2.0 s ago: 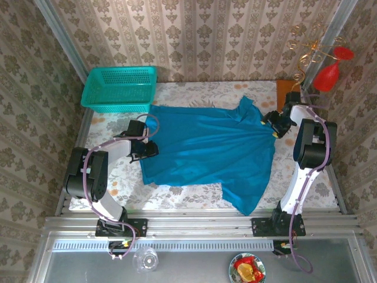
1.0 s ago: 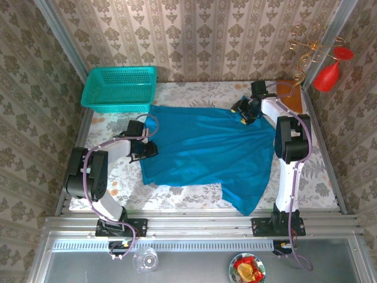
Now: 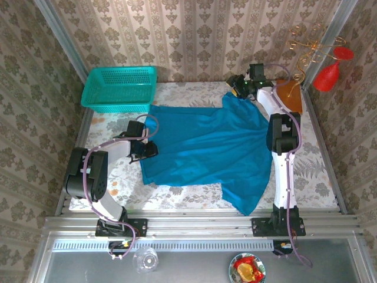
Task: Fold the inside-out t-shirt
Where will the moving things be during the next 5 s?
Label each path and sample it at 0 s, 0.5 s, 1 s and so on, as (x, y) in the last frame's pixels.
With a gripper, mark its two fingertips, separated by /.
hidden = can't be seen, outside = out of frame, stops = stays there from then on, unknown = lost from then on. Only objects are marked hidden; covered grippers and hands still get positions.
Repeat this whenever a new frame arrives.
robot's left gripper: (153, 153)/(156, 153) (153, 153)/(156, 153) (150, 157)/(153, 157) (150, 157)/(154, 156) (152, 154)/(156, 153) (152, 160)/(156, 159) (148, 162)/(153, 161) (142, 165)/(148, 164) (143, 177)/(150, 176) (144, 179)/(149, 179) (144, 181)/(146, 181)
robot's right gripper: (228, 83)/(232, 90) (231, 91)/(239, 99) (236, 86)/(243, 95) (241, 83)/(248, 93) (230, 81)/(239, 90) (218, 86)/(225, 96) (222, 79)/(227, 89) (226, 76)/(234, 85) (218, 123)/(229, 129) (211, 160)/(224, 163) (209, 166)/(222, 169)

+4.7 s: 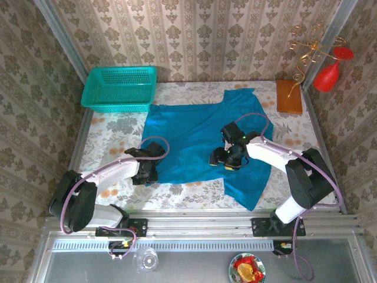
robot's left gripper: (143, 180)/(148, 180) (145, 181)/(147, 180) (144, 167)/(144, 167) (141, 160)/(141, 160) (160, 156)/(160, 156) (143, 172)/(144, 172) (146, 167)/(146, 167) (148, 165)/(148, 165) (146, 164)/(146, 164) (143, 144)/(148, 142) (158, 155)/(164, 154)
robot's right gripper: (213, 164)/(225, 167) (210, 168)/(222, 171) (213, 165)/(224, 169) (214, 164)/(226, 168) (214, 164)/(226, 168) (214, 164)/(226, 168) (199, 170)/(210, 169) (163, 182)/(168, 171) (154, 171)/(155, 167) (167, 162)/(167, 162) (182, 157)/(183, 157)

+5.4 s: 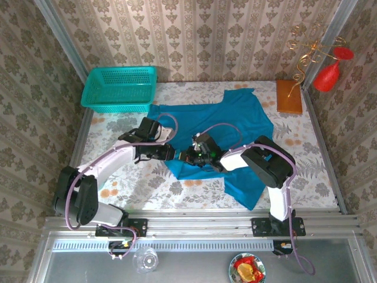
robot's left gripper: (171, 155)/(174, 155) (165, 148)/(168, 149) (164, 147)/(169, 149) (161, 145)/(165, 147) (163, 144)/(166, 145) (162, 145)/(166, 148) (163, 150)/(168, 153) (161, 150)/(165, 153) (159, 147)/(165, 150) stops
robot's right gripper: (180, 158)/(180, 158) (171, 152)/(171, 152) (170, 152)/(170, 152) (170, 155)/(170, 155) (169, 155)/(169, 156) (169, 156)/(169, 156) (170, 157)/(171, 157) (168, 156)/(168, 156) stops

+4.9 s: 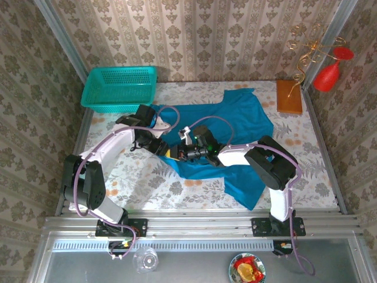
blue t-shirt: (217, 142) (217, 142) (217, 142) (217, 142) (217, 142) (217, 142) (217, 142) (215, 142) (213, 145) (211, 148) (215, 149)
robot's left gripper: (159, 148)/(166, 152) (156, 147)/(160, 149) (160, 143)/(163, 145) (158, 148)/(165, 153) (157, 149)/(162, 152) (161, 148)/(161, 148) (152, 147)/(152, 147) (137, 151)/(142, 151) (135, 155)/(141, 154) (155, 171)/(163, 171) (159, 177)/(164, 177)
robot's right gripper: (168, 155)/(168, 155) (168, 154)/(168, 154) (168, 154)/(168, 154) (168, 155)/(168, 155) (168, 154)/(168, 154) (167, 154)/(167, 154) (168, 154)/(168, 154) (155, 167)/(155, 167) (159, 178)/(164, 177) (189, 164)/(195, 165) (220, 156)/(227, 159)

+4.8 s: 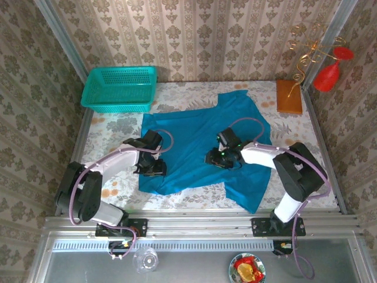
blue t-shirt: (210, 149) (221, 150) (221, 150) (221, 150) (220, 152) stops
robot's left gripper: (155, 174)/(163, 174) (164, 178)/(170, 178) (180, 179)/(186, 180) (183, 187)/(183, 187) (166, 198)/(168, 198) (160, 183)/(167, 182) (169, 167)/(177, 167) (169, 164)/(172, 163) (157, 168)/(157, 168) (143, 157)/(148, 156) (162, 147)/(165, 147)
robot's right gripper: (208, 162)/(215, 164) (230, 153)/(237, 157) (230, 153)/(237, 157) (230, 153)/(236, 157) (230, 153)/(237, 157) (230, 154)/(237, 158) (231, 153)/(238, 157) (232, 153)/(239, 157) (232, 153)/(239, 156) (233, 154)/(240, 158) (235, 154)/(242, 158)

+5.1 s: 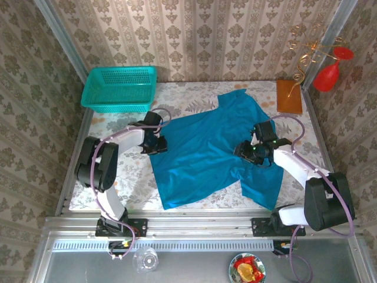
blue t-shirt: (219, 153) (210, 149) (205, 147) stops
robot's left gripper: (161, 151)/(164, 150) (149, 138)/(151, 137) (141, 133)/(144, 132) (144, 130)/(148, 129) (145, 142)/(149, 140) (135, 165)/(141, 162) (129, 189)/(133, 187) (130, 184)/(136, 180) (128, 186)/(132, 183) (128, 185)/(134, 181) (131, 181)/(132, 181)
robot's right gripper: (237, 153)/(244, 157) (253, 154)/(261, 159) (257, 180)/(265, 186) (250, 199)/(257, 204) (250, 204)/(251, 205) (252, 199)/(252, 199) (253, 193)/(253, 193) stops

